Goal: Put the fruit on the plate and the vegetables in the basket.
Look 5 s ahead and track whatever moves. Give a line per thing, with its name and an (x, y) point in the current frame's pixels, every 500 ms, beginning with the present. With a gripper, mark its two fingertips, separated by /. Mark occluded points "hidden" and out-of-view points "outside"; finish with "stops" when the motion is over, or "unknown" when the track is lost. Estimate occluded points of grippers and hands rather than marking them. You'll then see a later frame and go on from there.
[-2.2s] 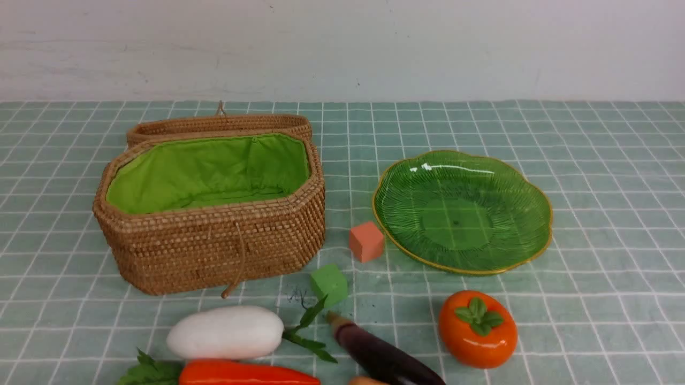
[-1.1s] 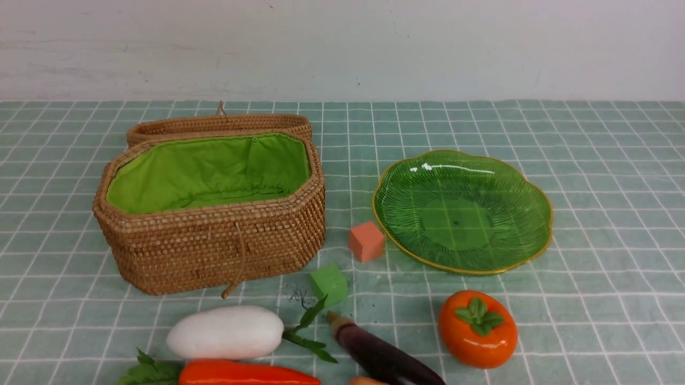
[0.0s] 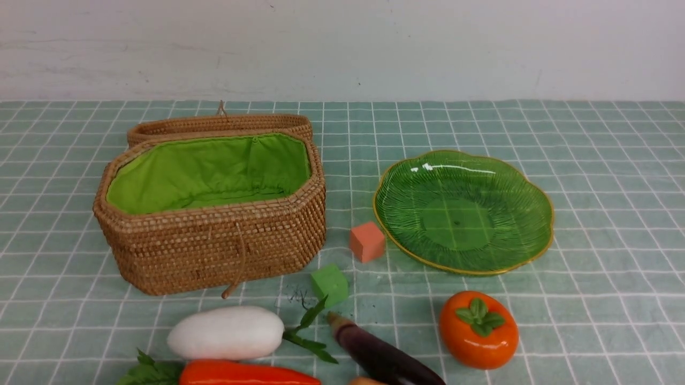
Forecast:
yellow-orange mango: hidden hidden hidden hidden hidden hidden hidden hidden hidden (287, 366) (369, 281)
robot's left gripper: outside outside outside outside (146, 368)/(172, 372) (250, 361)/outside (241, 379)/outside outside outside (258, 378)/outside (383, 194)/(416, 233)

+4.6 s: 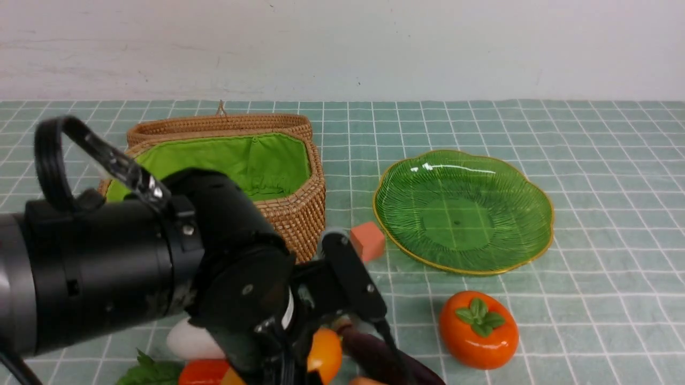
yellow-orange mango: (287, 366) (390, 260) (444, 215) (453, 216) (468, 222) (476, 226) (458, 220) (450, 217) (454, 218) stops
brown potato: (367, 384) (367, 384) (367, 384) (367, 384) (367, 384) hidden hidden hidden hidden (342, 384) (341, 382)
robot's left gripper: (271, 350)/outside (402, 189)/(437, 223) (442, 199)/(478, 220) (425, 201)/(474, 217) (345, 200)/(395, 220) outside outside outside outside (309, 380)/outside (304, 358)/(376, 374)

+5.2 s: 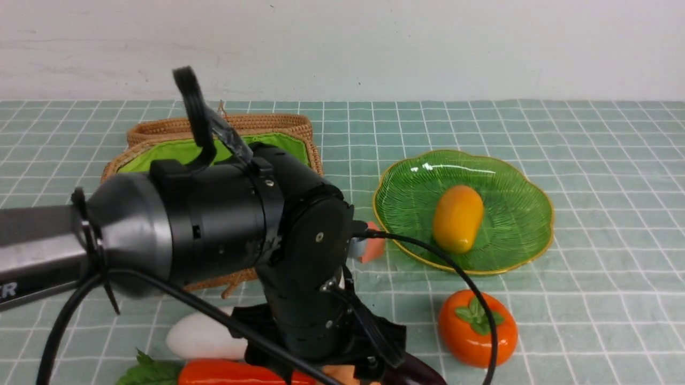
brown potato: (340, 381) (336, 384) (330, 369) (193, 149) (189, 165) (199, 193) (205, 211) hidden hidden hidden hidden
orange carrot with leaves: (227, 375) (227, 375) (224, 378) (224, 378) (224, 378) (224, 378) (224, 378) (224, 378) (224, 338) (223, 234) (223, 129)
robot's left gripper: (295, 368)/(363, 378) outside (299, 349)/(359, 362) (158, 142)/(217, 126) (157, 163)/(214, 145) (134, 177)/(190, 182) (164, 279)/(201, 313) (205, 344)/outside (208, 372)/outside (196, 357)/outside (208, 115)/(219, 148)

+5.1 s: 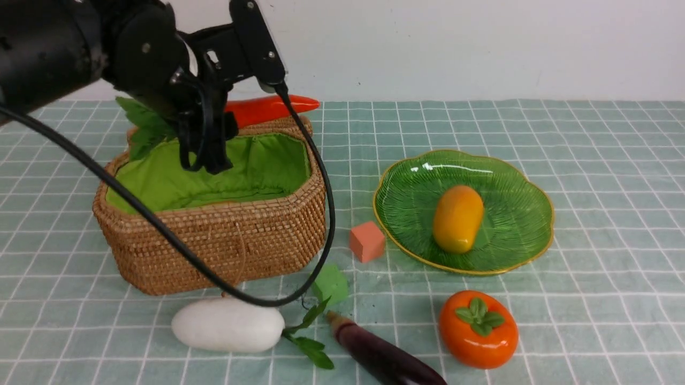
orange carrot with leaves: (223, 115) (221, 145) (218, 196) (218, 200) (218, 200) (218, 200) (218, 200) (218, 201) (218, 204) stops
white radish with leaves: (237, 325) (237, 325) (237, 325) (237, 325) (236, 328) (236, 330) (221, 229) (206, 144) (216, 159) (215, 183) (215, 183)
robot's left gripper: (213, 104)/(225, 136) (207, 132)/(221, 161) (166, 133)/(201, 182) (167, 202)/(193, 260) (206, 288)/(217, 344) (211, 309)/(219, 354) (182, 250)/(198, 298) (159, 91)/(187, 139) (183, 137)/(214, 174) (170, 134)/(205, 173) (65, 181)/(65, 181)

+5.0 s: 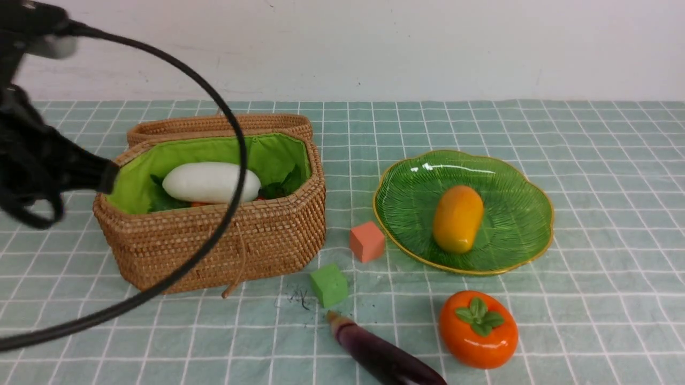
robot's left gripper: (52, 177)/(52, 177) outside outside outside outside outside outside outside stops

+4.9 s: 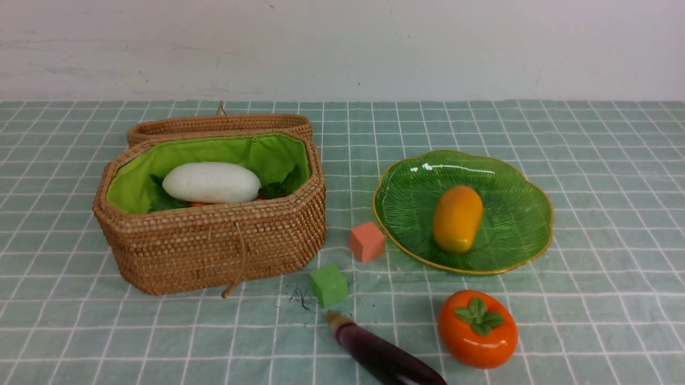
purple eggplant: (387, 357) (387, 357) (387, 357) (387, 357) (389, 357) (394, 356) (339, 242) (266, 130) (236, 123) (237, 170) (238, 180)
robot's right gripper: outside outside outside (649, 280)/(675, 284) (399, 298)/(426, 277) (356, 358)/(382, 322) (343, 307)/(361, 283) (212, 59)/(240, 40) (206, 132)/(248, 103) (349, 173)/(382, 134) (509, 267)/(555, 248)

